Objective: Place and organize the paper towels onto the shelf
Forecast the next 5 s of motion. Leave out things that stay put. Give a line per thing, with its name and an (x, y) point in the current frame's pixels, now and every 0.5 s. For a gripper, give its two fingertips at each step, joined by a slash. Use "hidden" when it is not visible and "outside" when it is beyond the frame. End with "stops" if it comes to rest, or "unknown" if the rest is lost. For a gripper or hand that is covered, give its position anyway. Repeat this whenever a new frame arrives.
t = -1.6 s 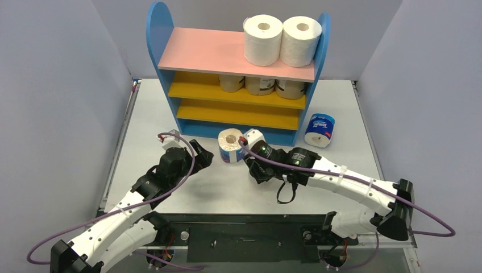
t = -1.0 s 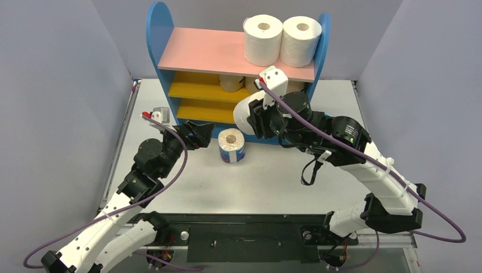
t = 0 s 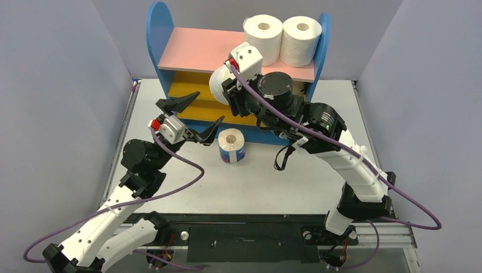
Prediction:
white paper towel roll: (227, 84) (224, 78) (222, 72) (223, 65) (226, 58) (226, 56) (225, 54) (226, 50) stops
robot's left gripper: (199, 92)/(223, 115) (203, 81)/(228, 103) (207, 74)/(232, 96) (204, 67)/(232, 85) (210, 62)/(237, 79) (210, 61)/(237, 77) (209, 59)/(237, 74) (208, 55)/(236, 70) (209, 55)/(237, 70) (184, 53)/(216, 65) (187, 56)/(214, 60)
robot's right gripper: (224, 92)/(235, 84) (216, 89)/(226, 82) (215, 83)/(226, 76) (214, 74)/(224, 67) (219, 68)/(229, 61) (215, 66)/(230, 57) (213, 65)/(232, 55) (217, 59)/(239, 50) (245, 65)/(268, 59) (274, 110)/(293, 105) (276, 143)/(293, 140)

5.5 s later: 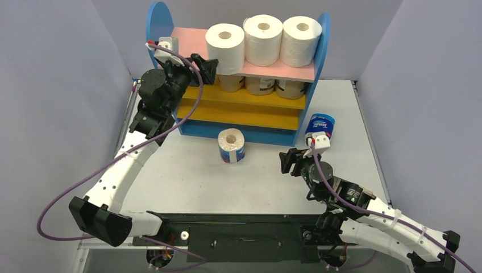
white paper towel roll: (225, 49) (225, 48) (227, 46) (224, 41) stops
robot's left gripper: (192, 58)/(216, 59) (200, 51)/(224, 56) (209, 52)/(232, 58) (204, 48)/(228, 53) (204, 44)/(228, 49) (203, 43)/(228, 47) (192, 33)/(212, 33) (205, 33)/(219, 32) (207, 33)/(220, 32) (205, 32)/(219, 32) (157, 36)/(180, 38)

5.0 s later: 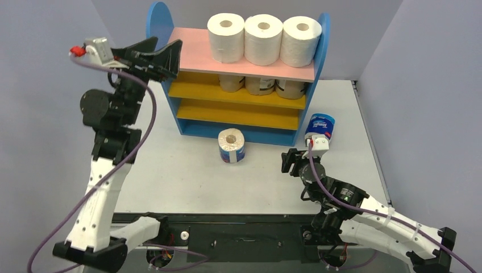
blue-wrapped paper roll: (231, 146) (231, 146) (231, 146) (231, 146) (231, 146) (236, 150) (249, 161) (260, 168) (265, 170) stops
robot's left gripper: (156, 37)/(180, 39) (177, 119)/(200, 117) (175, 153)/(196, 144) (169, 167)/(189, 157) (166, 171)/(185, 160) (169, 173)/(188, 162) (182, 172)/(200, 163) (200, 173)/(214, 165) stops
robot's right gripper: (283, 154)/(299, 153) (269, 159)/(285, 157) (252, 156)/(269, 153) (222, 151)/(237, 143) (215, 149)/(229, 140) (221, 150)/(234, 142) (241, 160)/(254, 156) (253, 166)/(266, 164) (248, 169)/(262, 162) (255, 173)/(267, 165) (257, 170)/(263, 166)

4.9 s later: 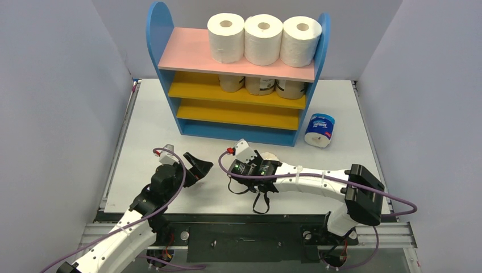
blue-wrapped paper roll: (266, 169) (261, 164) (246, 167) (245, 170) (242, 165) (241, 165) (240, 165) (240, 165) (239, 165) (238, 166) (234, 160)
robot's left gripper: (198, 172)/(212, 164) (198, 171)/(211, 163) (209, 168)/(217, 162) (216, 166)/(221, 162) (218, 168)/(224, 164) (220, 164)/(225, 162) (224, 167)/(230, 164) (227, 167)/(232, 166) (228, 167)/(232, 166) (230, 167)/(232, 167) (227, 161)/(229, 162)
robot's right gripper: (257, 170)/(263, 166) (264, 160)/(271, 159) (256, 162)/(261, 162) (255, 164)/(258, 166) (254, 159)/(256, 161) (253, 160)/(254, 162) (251, 160)/(253, 161) (250, 160)/(252, 161) (250, 160)/(252, 161) (249, 160)/(252, 161) (261, 153)/(268, 153)

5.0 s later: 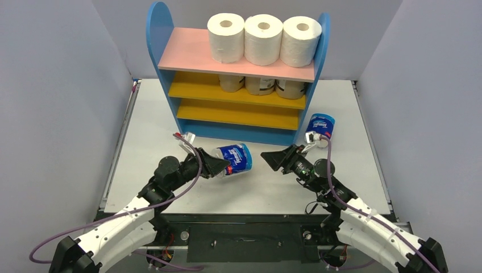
blue-wrapped paper roll: (233, 160) (230, 156) (242, 169) (242, 179) (242, 179) (242, 179) (242, 179) (242, 179) (243, 179) (246, 178) (254, 171)
robot's left gripper: (227, 161)/(230, 161) (228, 155)/(233, 156) (244, 168)/(250, 171) (248, 171)/(261, 181) (236, 156)/(257, 167) (196, 167)/(215, 161) (191, 173)/(208, 164) stops
robot's right gripper: (262, 153)/(270, 153) (282, 158)/(295, 159) (288, 161)/(301, 162) (288, 162)/(301, 164) (281, 162)/(295, 162) (242, 170)/(256, 161) (230, 179)/(242, 168) (229, 183)/(239, 172) (231, 184)/(242, 173) (234, 180)/(241, 174) (246, 174)/(252, 168)

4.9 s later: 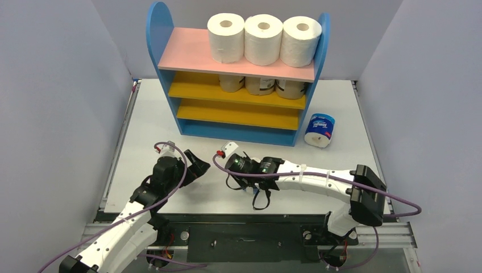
blue-wrapped paper roll: (252, 175) (269, 145) (270, 128) (270, 127) (271, 126) (271, 127) (271, 127) (271, 127) (272, 126) (273, 125) (275, 123)
robot's left gripper: (193, 174)/(209, 165) (201, 163)/(214, 154) (215, 146)/(229, 145) (224, 127)/(240, 131) (231, 125)/(247, 133) (237, 127)/(252, 137) (246, 126)/(262, 138) (255, 125)/(271, 139) (259, 123)/(275, 137) (259, 120)/(276, 133) (260, 116)/(278, 129)
robot's right gripper: (242, 177)/(249, 171) (259, 140)/(267, 136) (260, 121)/(269, 118) (260, 120)/(268, 117) (260, 122)/(268, 120) (261, 120)/(269, 117) (262, 120)/(270, 117) (262, 120)/(270, 117) (262, 120)/(271, 117) (260, 117)/(272, 113) (264, 108)/(279, 105)

